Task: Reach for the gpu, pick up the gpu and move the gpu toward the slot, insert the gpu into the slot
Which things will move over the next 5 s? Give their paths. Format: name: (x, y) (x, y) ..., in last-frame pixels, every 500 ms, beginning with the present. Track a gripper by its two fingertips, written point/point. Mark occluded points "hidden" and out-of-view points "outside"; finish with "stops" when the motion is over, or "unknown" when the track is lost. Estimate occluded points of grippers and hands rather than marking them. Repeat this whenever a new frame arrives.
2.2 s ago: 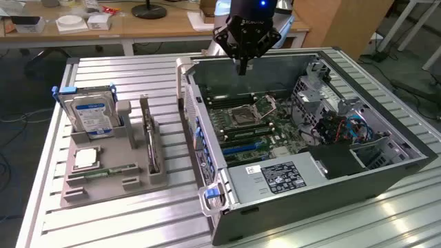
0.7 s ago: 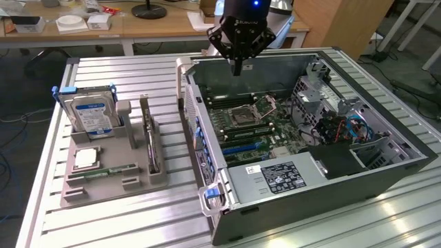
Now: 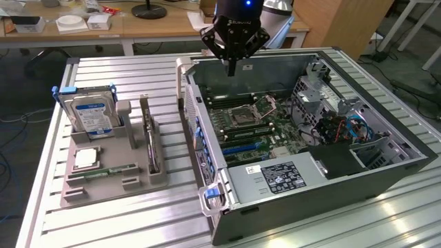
gripper: (230, 75)/(229, 75) (226, 75)/(226, 75) (222, 76)/(222, 76) (217, 76)/(217, 76) (213, 76)/(213, 76) (209, 77)/(209, 77) (204, 77)/(204, 77) (200, 78)/(200, 78) (195, 78)/(195, 78) (190, 78)/(190, 79) (186, 79)/(186, 79)

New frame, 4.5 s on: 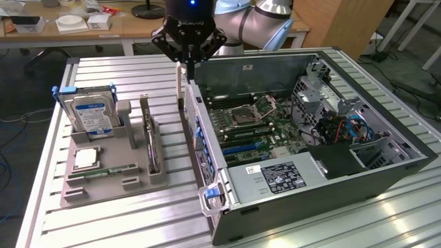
gripper: (190, 78)/(190, 79) (186, 79)/(186, 79) (183, 79)/(183, 79) (179, 80)/(179, 80) (175, 80)/(175, 80) (171, 80)/(171, 80) (167, 81)/(167, 81) (163, 81)/(163, 81) (158, 82)/(158, 82) (152, 82)/(152, 82) (146, 83)/(146, 83)

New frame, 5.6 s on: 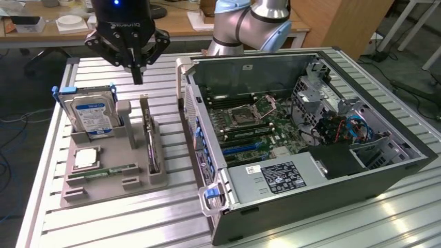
gripper: (140, 83)/(140, 83) (135, 84)/(135, 84) (132, 84)/(132, 84) (132, 84)/(132, 84) (132, 84)/(132, 84) (134, 84)/(131, 84) (139, 84)/(125, 85) (144, 83)/(120, 84) (146, 82)/(118, 84) (146, 83)/(118, 85) (146, 88)/(119, 90)

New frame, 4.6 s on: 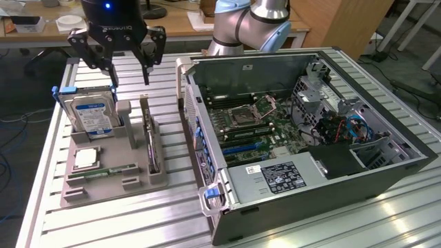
gripper: (146, 84)/(118, 86) (147, 90)/(119, 92) (148, 95)/(120, 98) (150, 99)/(123, 101) (152, 102)/(125, 105) (153, 106)/(126, 109) (153, 110)/(128, 113) (155, 115)/(130, 118) (157, 118)/(131, 121) (157, 121)/(132, 124) (158, 124)/(133, 127)

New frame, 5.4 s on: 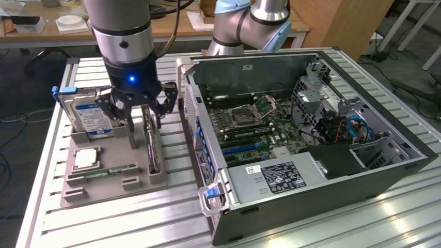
gripper: (158, 126)/(134, 130) (159, 129)/(135, 133) (159, 132)/(135, 135) (159, 135)/(136, 138) (160, 137)/(137, 140) (160, 139)/(137, 142) (160, 141)/(138, 145) stops

